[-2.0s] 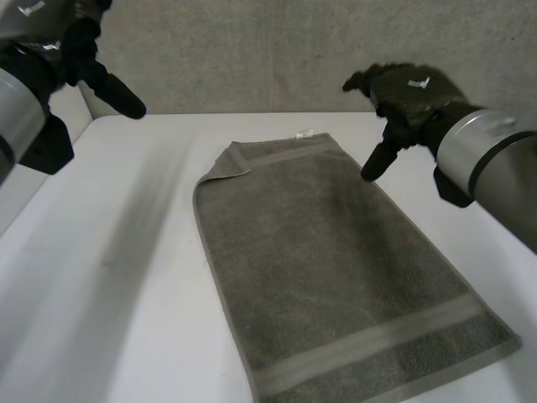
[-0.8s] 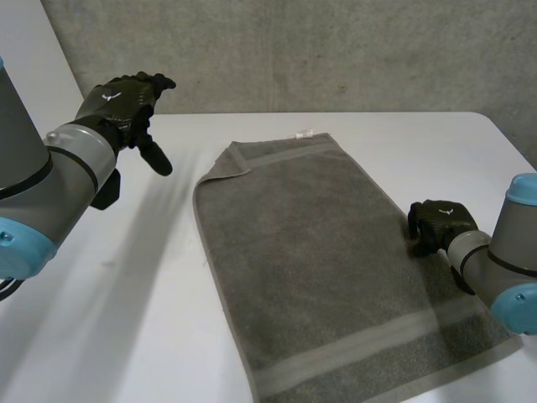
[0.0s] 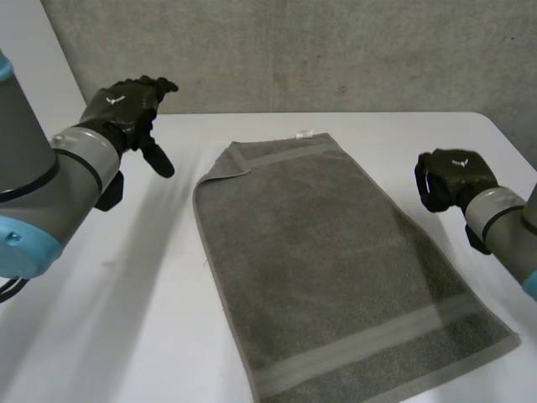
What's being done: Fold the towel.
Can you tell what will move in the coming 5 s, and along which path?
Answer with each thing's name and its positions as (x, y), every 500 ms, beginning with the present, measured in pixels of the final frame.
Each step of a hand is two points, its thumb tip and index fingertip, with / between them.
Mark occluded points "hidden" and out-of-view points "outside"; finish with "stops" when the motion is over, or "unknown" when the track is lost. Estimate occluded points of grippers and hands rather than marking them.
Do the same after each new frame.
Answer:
gray towel: (328, 270) (328, 270) (328, 270) (328, 270) (328, 270) (328, 270) (328, 270) (328, 270) (333, 269) (331, 259) (315, 223)
left robot hand: (169, 173)/(175, 88) (190, 243)/(219, 185) (190, 252)/(222, 198) (190, 262)/(225, 211) (190, 272)/(228, 224) (208, 275)/(246, 233) (216, 278)/(251, 240) (217, 278)/(249, 246) (220, 256)/(250, 227) (213, 212)/(241, 181) (215, 215)/(242, 183)
right robot hand: (430, 207)/(423, 194) (409, 229)/(403, 217) (405, 243)/(395, 218) (401, 256)/(387, 218) (396, 269)/(379, 218) (395, 273)/(378, 222) (394, 274)/(378, 223) (396, 275)/(378, 224) (396, 274)/(378, 223) (378, 278)/(353, 214) (315, 221)/(301, 176)

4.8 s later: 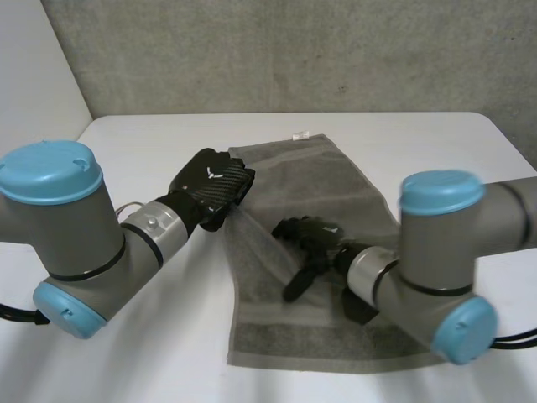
gray towel: (321, 257) (306, 171) (322, 207) (332, 229) (331, 231) (329, 228) (309, 240) (287, 218) (274, 141) (278, 217) (274, 215)
left robot hand: (212, 228)/(240, 196) (218, 196)/(244, 163) (229, 239)/(254, 184) (240, 280)/(268, 214) (237, 273)/(253, 239) (242, 268)/(256, 249) (197, 237)/(214, 217) (157, 182)/(175, 161) (150, 117)/(164, 95) (176, 213)/(192, 187) (170, 212)/(186, 187)
right robot hand: (288, 296)/(276, 234) (355, 109)/(337, 88) (390, 175)/(376, 156) (415, 222)/(403, 204) (415, 228)/(401, 209) (416, 212)/(403, 193) (397, 230)/(379, 206) (378, 216)/(357, 187) (361, 163)/(340, 134) (378, 238)/(355, 183) (344, 296)/(320, 245)

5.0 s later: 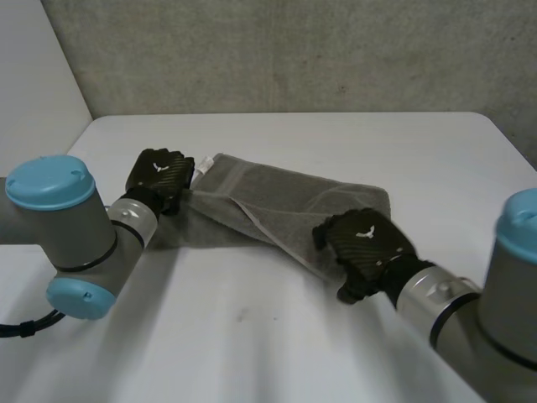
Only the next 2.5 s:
gray towel: (274, 215) (274, 211) (298, 219) (331, 237) (325, 241) (323, 243)
left robot hand: (170, 212)/(186, 187) (169, 215)/(185, 192) (165, 221)/(181, 202) (181, 233)/(199, 203) (216, 236)/(234, 187) (223, 232)/(240, 182)
right robot hand: (344, 296)/(320, 245) (350, 255)/(334, 222) (380, 232)/(365, 212) (411, 242)/(389, 222) (397, 260)/(372, 232) (396, 269)/(371, 240)

